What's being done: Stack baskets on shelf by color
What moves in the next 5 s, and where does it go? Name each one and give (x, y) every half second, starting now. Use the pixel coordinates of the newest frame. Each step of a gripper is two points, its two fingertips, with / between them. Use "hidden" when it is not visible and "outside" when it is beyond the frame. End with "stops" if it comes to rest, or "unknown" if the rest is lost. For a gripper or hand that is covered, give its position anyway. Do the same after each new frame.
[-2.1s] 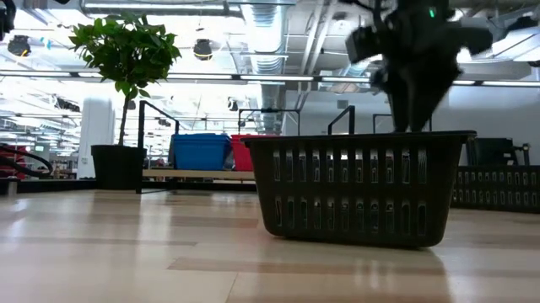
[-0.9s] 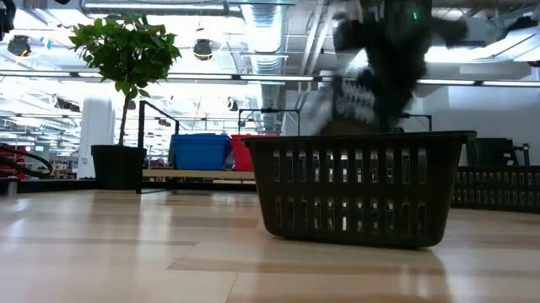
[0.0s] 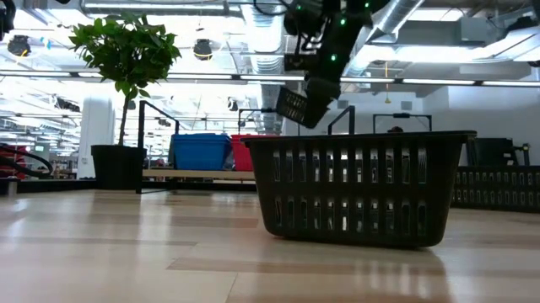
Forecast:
black slotted basket: (302, 108) (312, 117) (314, 125) (316, 130) hidden (305, 146) (305, 146) (306, 148) hidden hidden hidden
stack of red baskets: (257, 152) (257, 152) (257, 152) (257, 152) (255, 152) (249, 152) stops
robot's right gripper: (302, 122)/(302, 122) (315, 133)/(315, 133) (324, 141)/(324, 141) (322, 158)/(322, 158) (321, 163)/(321, 163) (311, 161)/(311, 161) (312, 161)/(312, 161) (315, 163)/(315, 162) (315, 164)/(314, 163) (303, 113)/(303, 116) (350, 42)/(352, 57)

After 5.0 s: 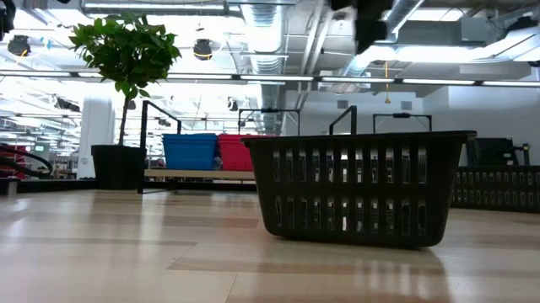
black slotted basket: (498, 189) (498, 189) (494, 189) (474, 189) (464, 189) (470, 188) (448, 147) (386, 76) (314, 23) (312, 71) (311, 119)
robot's right gripper: (350, 42)/(352, 57) (497, 86)/(496, 98) outside (378, 118)/(386, 137) (460, 147)/(460, 164) (494, 200)/(485, 206) (475, 187)/(475, 187) (391, 59)/(391, 59) (310, 40)/(310, 40) (297, 115)/(297, 115) (308, 140)/(308, 140)

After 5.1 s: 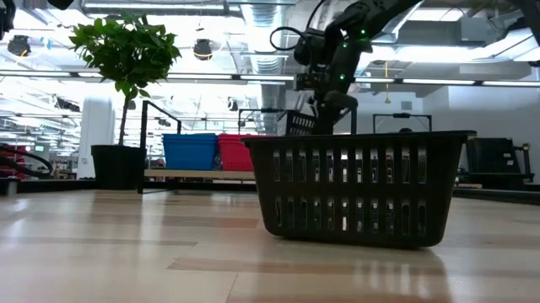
robot's left gripper: outside outside outside outside (113, 2)/outside (108, 2)/outside (104, 4)/outside (106, 6)/outside (104, 6)/outside stops
robot's right gripper: (310, 140)/(310, 140) (318, 145)/(317, 145) (319, 145)/(317, 145) (312, 135)/(309, 134) (295, 43)/(297, 60) outside/(344, 22) outside/(323, 45) (341, 64)/(329, 108) (365, 120)/(350, 152) (377, 132)/(361, 159) (377, 202)/(367, 202)

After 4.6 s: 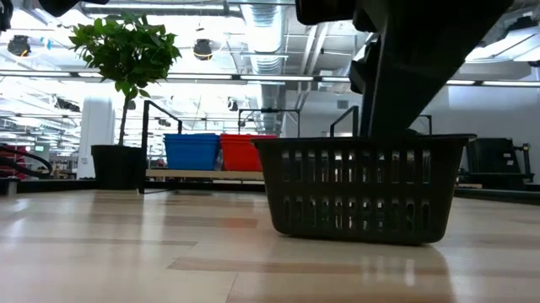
black slotted basket: (362, 189) (364, 187) (333, 128) (301, 68) (302, 100) (303, 128) (305, 132) (306, 136) (306, 144) (307, 151) (307, 154)
robot's right gripper: (379, 140)/(364, 162) (363, 195)/(359, 194) (327, 69)/(327, 70) (301, 56)/(301, 56) (302, 119)/(302, 119) (303, 122)/(303, 122) (308, 127)/(308, 127) (309, 127)/(307, 127) (305, 93)/(304, 96) (305, 125)/(306, 124) (311, 111)/(310, 111)

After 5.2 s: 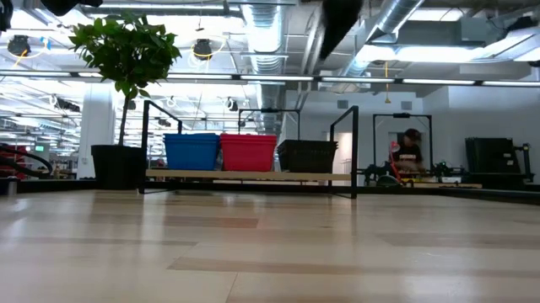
robot's left gripper: (98, 8)/outside (112, 3)/outside (85, 21)/outside outside outside (25, 4)/outside stops
robot's right gripper: (317, 69)/(316, 70) outside outside/(388, 10) outside/(436, 8) (439, 27)/(426, 41) (438, 45)/(426, 58) (446, 98)/(434, 107) (450, 110)/(438, 117) stops

